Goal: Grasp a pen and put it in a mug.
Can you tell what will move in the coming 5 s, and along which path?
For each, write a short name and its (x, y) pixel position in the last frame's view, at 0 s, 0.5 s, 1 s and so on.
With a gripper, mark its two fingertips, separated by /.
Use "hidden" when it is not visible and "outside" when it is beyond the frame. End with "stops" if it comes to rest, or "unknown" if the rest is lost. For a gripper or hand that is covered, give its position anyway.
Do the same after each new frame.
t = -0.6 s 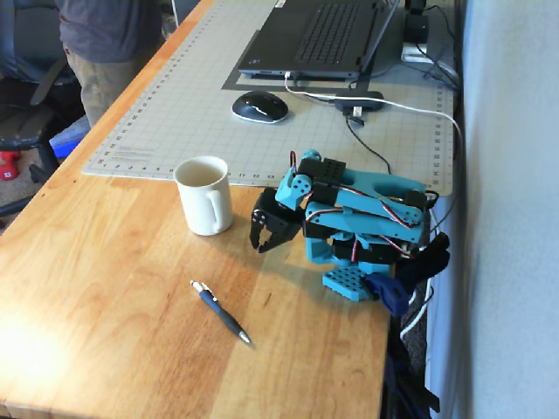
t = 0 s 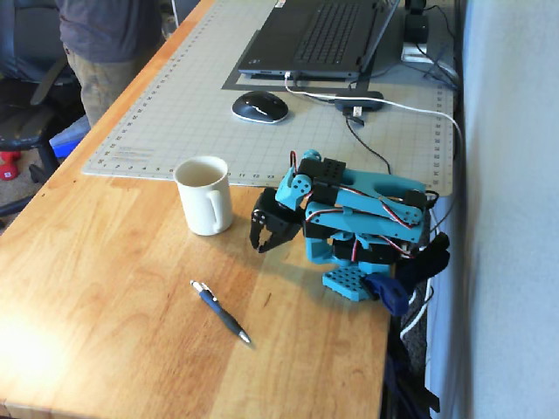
blue and black pen: (221, 312) (221, 312) (221, 312) (221, 312) (221, 312) (221, 312) (221, 312) (220, 313) (216, 315) (202, 308) (180, 275)
gripper: (257, 251)/(256, 251) (257, 252)/(257, 252) (240, 234)/(240, 233) (191, 240)/(193, 235) (173, 283)/(197, 267) (193, 296)/(222, 281) (217, 323)/(240, 300) (213, 324)/(231, 307) (215, 325)/(221, 319) (214, 325)/(219, 321) (173, 278)/(178, 277)

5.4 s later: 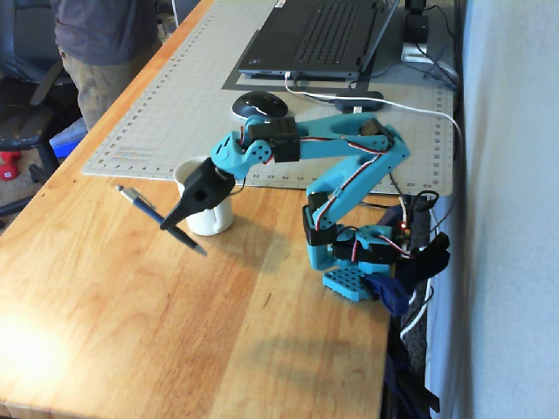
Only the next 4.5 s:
blue and black pen: (161, 220) (168, 140) (174, 120) (183, 138) (189, 176) (198, 181) stops
gripper: (161, 228)/(164, 225) (169, 148)/(170, 141) (168, 123)/(171, 117) (182, 146)/(185, 141) (182, 151)/(188, 141) (177, 131)/(180, 125) (191, 160)/(190, 158) (239, 226)/(237, 225) (254, 250)/(253, 249) (254, 250)/(253, 249)

